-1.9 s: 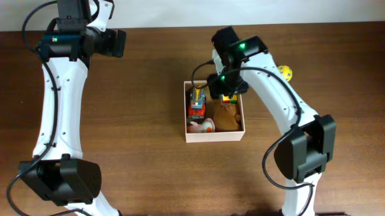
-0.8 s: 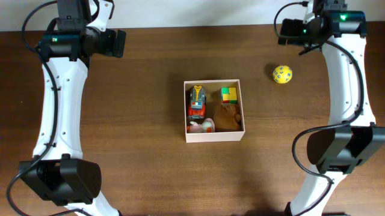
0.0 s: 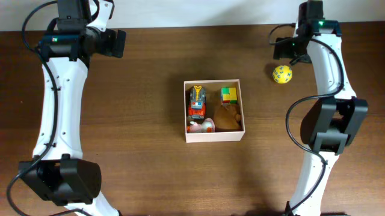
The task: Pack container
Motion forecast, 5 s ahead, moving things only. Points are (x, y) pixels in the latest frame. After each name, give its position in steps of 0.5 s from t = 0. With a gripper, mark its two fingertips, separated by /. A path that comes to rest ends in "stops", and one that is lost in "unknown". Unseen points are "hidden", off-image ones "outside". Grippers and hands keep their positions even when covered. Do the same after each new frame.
yellow ball with blue markings: (282, 74) (282, 74) (282, 74) (282, 74) (282, 74) (283, 74) (285, 74) (287, 74) (275, 67) (259, 58) (245, 59)
robot's right gripper: (278, 56)/(305, 59) (272, 67)/(297, 69) (269, 74)/(294, 77) (268, 74)/(293, 77) (269, 69)/(294, 72) (272, 75)/(297, 78) (274, 74)/(295, 77) (279, 74)/(291, 76) (282, 56)/(294, 57) (250, 43)/(262, 43) (229, 58)/(239, 57)

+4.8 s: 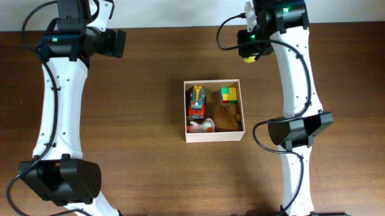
yellow ball with blue markings: (250, 53) (238, 69) (227, 84) (222, 92) (221, 95) (220, 95) (216, 99) stops
robot's right gripper: (239, 54)/(249, 52) (214, 71)/(223, 69) (212, 86)/(221, 83) (213, 96)/(222, 93) (211, 99)/(223, 96) (209, 100)/(224, 95) (208, 101)/(226, 95) (210, 99)/(224, 94) (216, 91)/(222, 89) (215, 97)/(221, 95) (212, 99)/(218, 98)

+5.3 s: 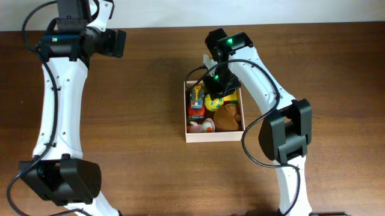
robot's left gripper: (87, 33)/(120, 41) (87, 33)/(120, 41) (87, 33)/(120, 41) (87, 33)/(120, 41) (87, 33)/(120, 41) (87, 33)/(120, 41) (87, 33)/(120, 41) (87, 33)/(120, 41) (87, 33)/(120, 41) (81, 44)/(116, 52) (62, 62)/(105, 72)
robot's right gripper: (212, 99)/(218, 97) (212, 104)/(218, 102) (205, 84)/(228, 76) (241, 38)/(271, 34) (242, 38)/(272, 34) (242, 38)/(272, 34) outside outside (316, 72)/(368, 67) (289, 113)/(329, 108) (273, 132)/(308, 125)

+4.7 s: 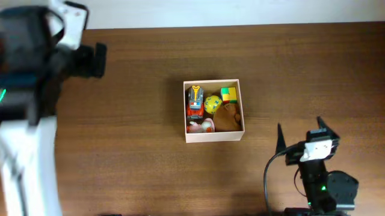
robot's left gripper: (59, 41)/(102, 51) (82, 83)/(121, 93) (97, 116)/(132, 122) (98, 131)/(132, 135) (103, 137)/(135, 141) stops
robot's right gripper: (279, 124)/(316, 118) (272, 133)/(306, 126) (272, 132)/(306, 125) (271, 130)/(305, 124) (272, 132)/(305, 126) (269, 134)/(302, 127) stops

